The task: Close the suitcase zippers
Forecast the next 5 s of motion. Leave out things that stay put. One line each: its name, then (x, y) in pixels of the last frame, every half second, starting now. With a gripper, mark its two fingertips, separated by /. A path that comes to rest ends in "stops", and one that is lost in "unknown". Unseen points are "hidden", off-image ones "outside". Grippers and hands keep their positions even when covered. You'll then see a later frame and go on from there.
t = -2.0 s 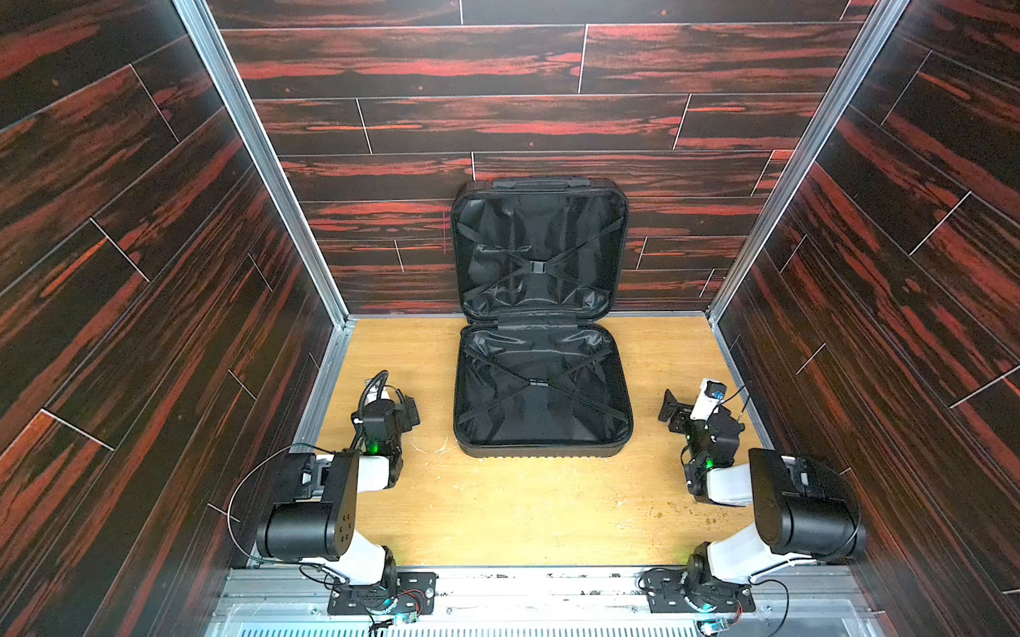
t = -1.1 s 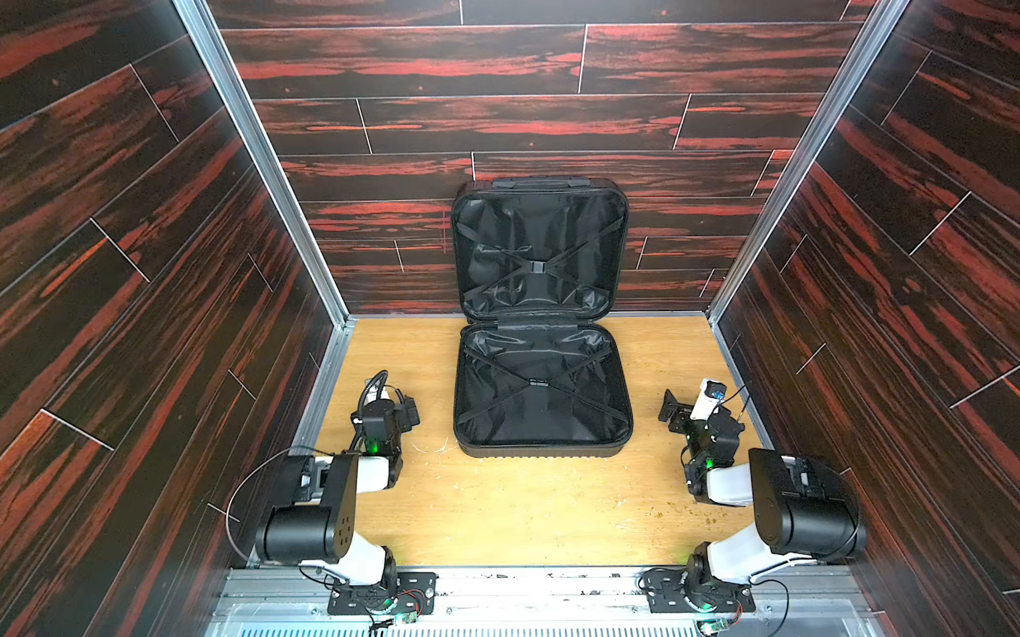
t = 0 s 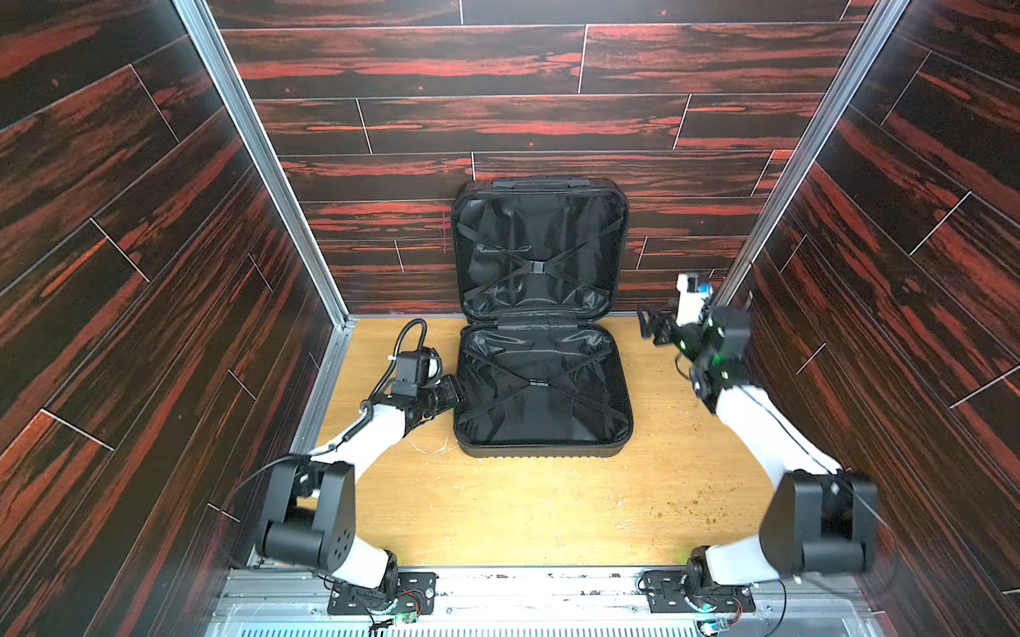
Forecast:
black hard-shell suitcase: (540, 318) (540, 318) (540, 318) (540, 318) (540, 323) (540, 356) (539, 371) (540, 380) (519, 380) (485, 379) (470, 379)
left gripper: (453, 384)/(457, 398) (456, 381)/(457, 395) (456, 379)/(457, 393) (456, 379)/(457, 393) (456, 380)/(458, 394) (456, 385)/(459, 399) (442, 394)/(445, 411) (418, 394)/(428, 417) (447, 392)/(456, 412) (474, 397)/(477, 418) (486, 406)/(480, 430)
right gripper: (641, 307)/(644, 334) (635, 269)/(638, 291) (631, 238)/(633, 261) (624, 245)/(624, 266) (624, 259)/(624, 281) (630, 317)/(630, 342) (638, 370)/(642, 400) (653, 376)/(652, 404) (618, 384)/(620, 409) (579, 397)/(584, 421) (565, 396)/(573, 421)

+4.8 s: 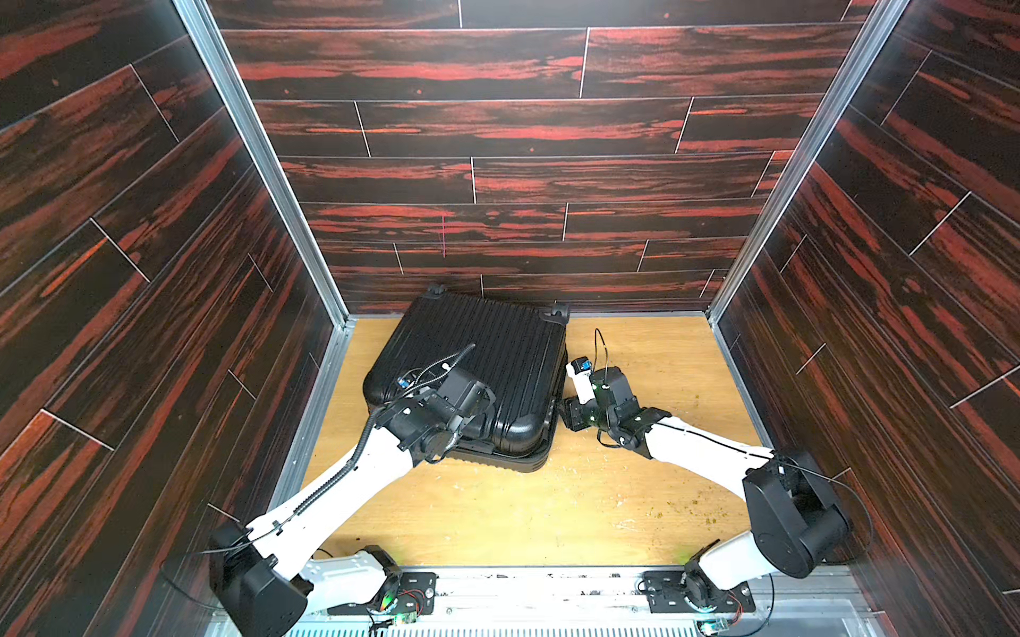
black hard-shell suitcase: (470, 379) (470, 379) (469, 377) (488, 376) (527, 385) (529, 385) (529, 385) (529, 385) (524, 393) (520, 397) (512, 394)
left gripper: (484, 404)/(480, 428) (488, 408)/(481, 433) (475, 414)/(467, 438) (446, 393)/(443, 414) (451, 374)/(450, 396) (448, 363)/(448, 386) (448, 370)/(448, 393) (453, 369)/(454, 390) (449, 363)/(449, 382) (447, 358)/(447, 377) (442, 348)/(441, 367)
right gripper: (563, 403)/(569, 427) (571, 382)/(582, 411) (622, 366)/(630, 398) (639, 368)/(646, 398) (653, 374)/(657, 400) (651, 368)/(653, 389) (640, 347)/(644, 367) (618, 354)/(622, 372) (606, 382)/(612, 401) (609, 390)/(616, 410) (611, 402)/(619, 422)

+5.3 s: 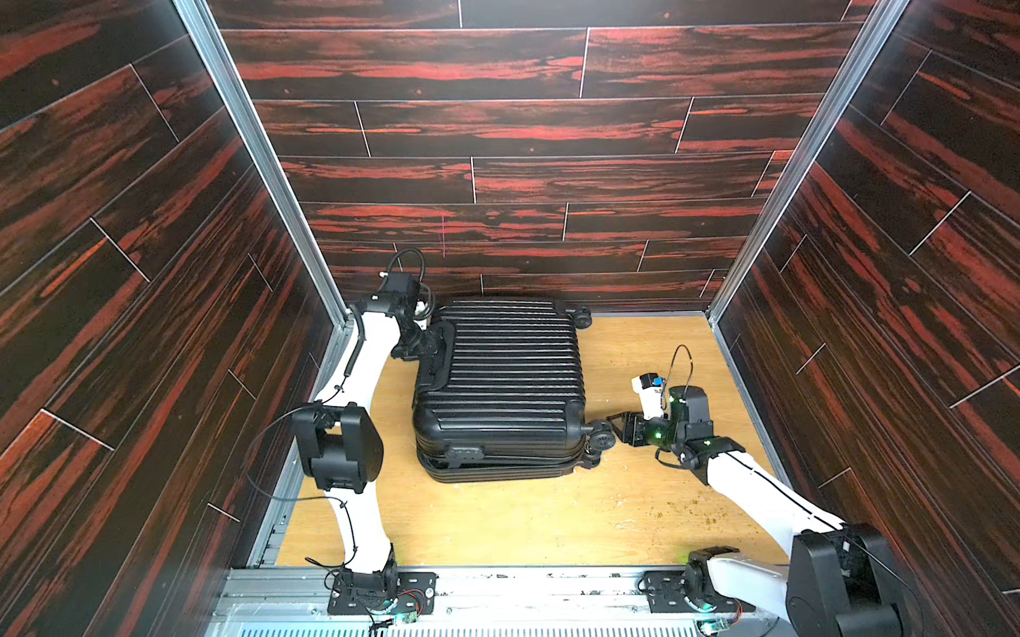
black hard-shell suitcase: (502, 389) (496, 384) (496, 384) (496, 384) (496, 384) (496, 384) (496, 384) (496, 384) (497, 382) (499, 375) (500, 364)
left gripper: (437, 338)/(433, 355) (433, 331)/(430, 349) (433, 331)/(430, 349) (433, 331)/(430, 349) (439, 332)/(435, 350) (451, 334)/(446, 355) (507, 397)/(491, 416) (533, 435)/(518, 452) (546, 433)/(530, 451) (554, 424)/(538, 443) (553, 401)/(537, 421)
right gripper: (609, 417)/(617, 436) (593, 444)/(602, 462) (586, 442)/(594, 460) (583, 441)/(590, 456) (582, 441)/(588, 454) (582, 441)/(588, 454) (582, 441)/(588, 454) (582, 443)/(588, 456) (580, 446)/(585, 457) (575, 453)/(578, 460) (566, 460)/(569, 467)

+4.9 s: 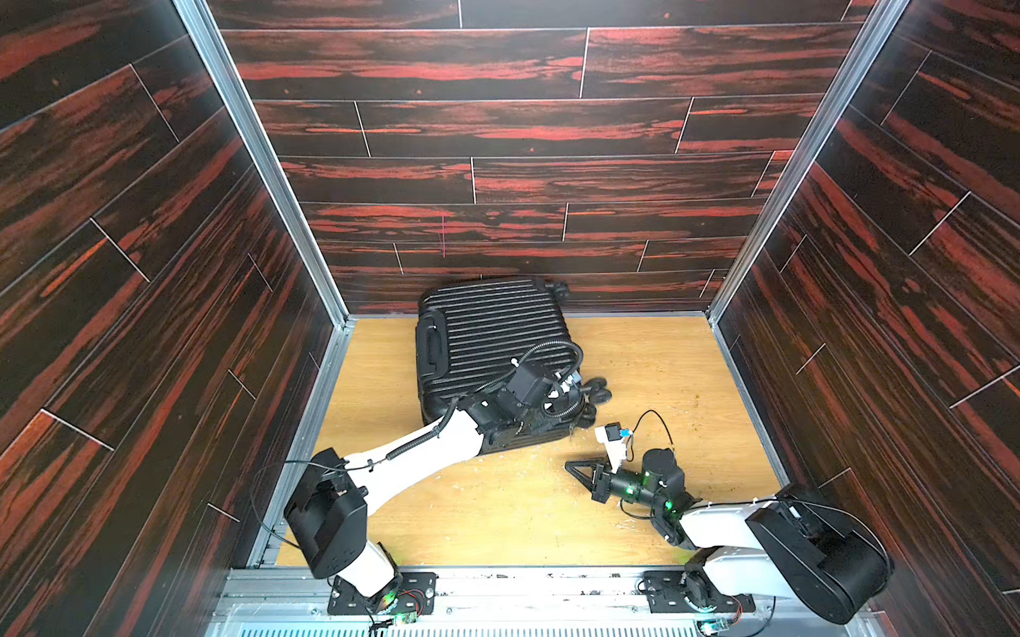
black hard-shell suitcase: (500, 365) (500, 363) (500, 363) (499, 362) (499, 361) (499, 361) (499, 361) (498, 363) (490, 371) (484, 376) (483, 376)
left gripper: (558, 412)/(542, 432) (539, 371)/(524, 393) (477, 375)/(471, 402) (465, 382)/(461, 411) (453, 384)/(451, 410) (440, 360)/(439, 383) (435, 340)/(435, 360) (436, 342)/(436, 361) (429, 357)/(427, 376) (424, 367)/(420, 386) (423, 369)/(420, 388)
right gripper: (566, 463)/(569, 470) (567, 452)/(571, 459) (571, 434)/(574, 441) (572, 427)/(575, 432) (572, 425)/(575, 430) stops

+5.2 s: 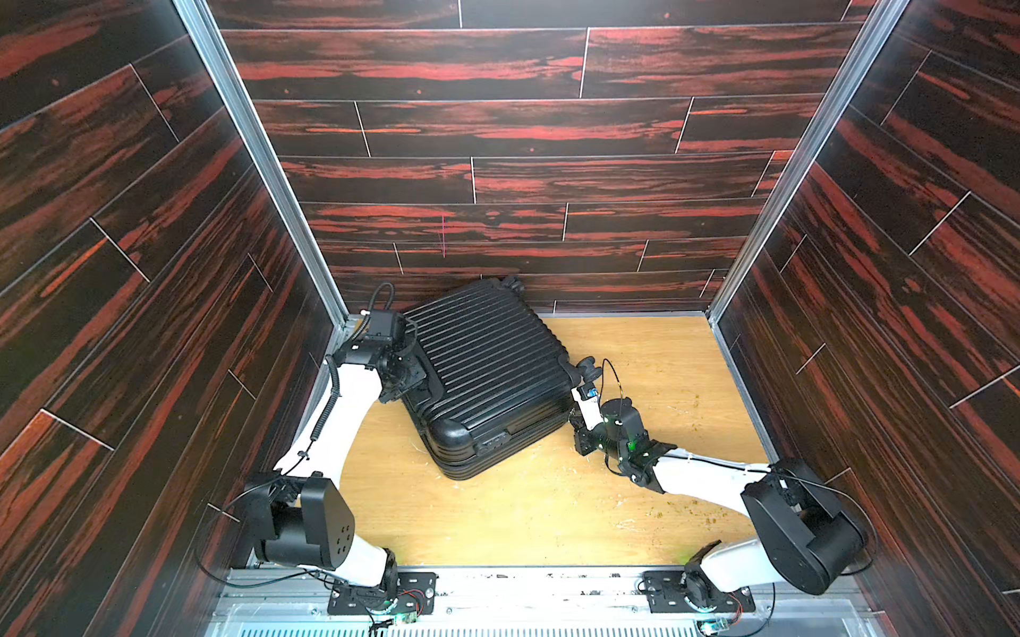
black hard-shell suitcase: (483, 376) (483, 376) (483, 376) (482, 379) (481, 381) (481, 383) (481, 384) (490, 383) (498, 382) (507, 381) (518, 381)
left gripper: (422, 369)/(419, 389) (422, 369)/(419, 389) (422, 369)/(419, 389) (421, 372)/(418, 391) (423, 377)/(419, 396) (427, 383)/(421, 403) (430, 390)/(424, 409) (445, 383)/(439, 405) (459, 377)/(453, 400) (471, 376)/(464, 400) (473, 400)/(458, 419)
right gripper: (571, 417)/(574, 422) (569, 414)/(572, 419) (567, 414)/(571, 417) (564, 423)/(567, 426) (554, 432)/(557, 435) (539, 440)/(542, 443) (524, 447)/(528, 451) (534, 449)/(537, 452) (544, 451)/(547, 454) (556, 451)/(559, 454) (578, 443)/(581, 446)

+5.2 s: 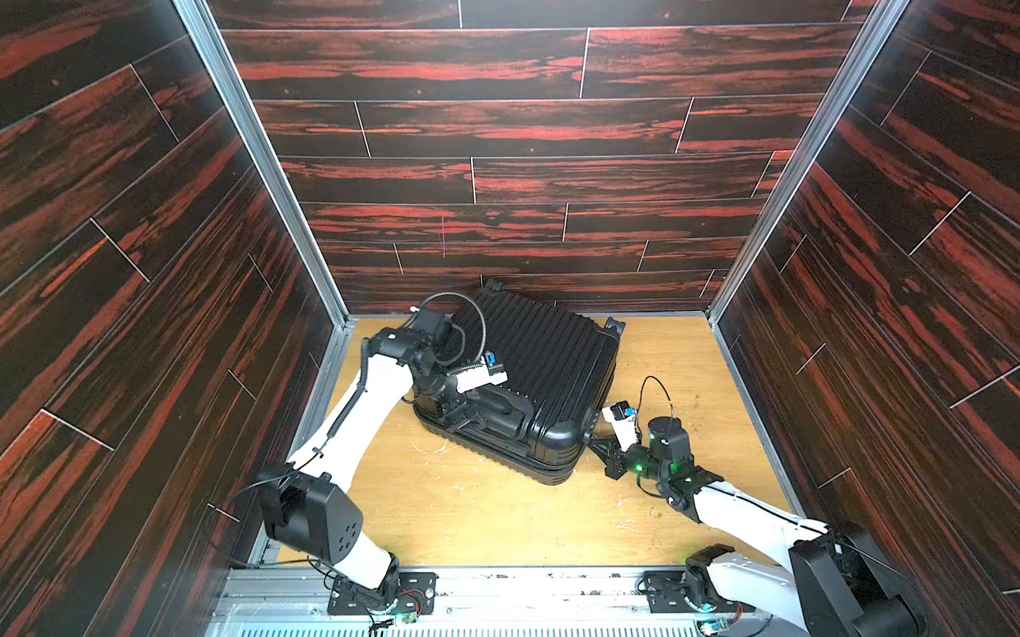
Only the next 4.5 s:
black hard-shell suitcase: (523, 381) (523, 381) (523, 381) (524, 381) (520, 384) (491, 396) (482, 395) (478, 383) stops
left gripper: (473, 409)/(456, 427) (480, 412)/(463, 427) (487, 415)/(469, 428) (491, 422)/(473, 434) (498, 428)/(481, 441) (490, 451)/(469, 463) (497, 454)/(474, 467) (501, 438)/(478, 451) (507, 429)/(484, 442) (522, 410)/(500, 424)
right gripper: (586, 440)/(590, 443) (586, 440)/(589, 443) (586, 440)/(589, 443) (590, 441)/(593, 444) (591, 446)/(594, 449) (581, 438)/(584, 442) (577, 432)/(580, 435) (572, 437)/(575, 440) (564, 445)/(568, 448) (557, 449)/(560, 452)

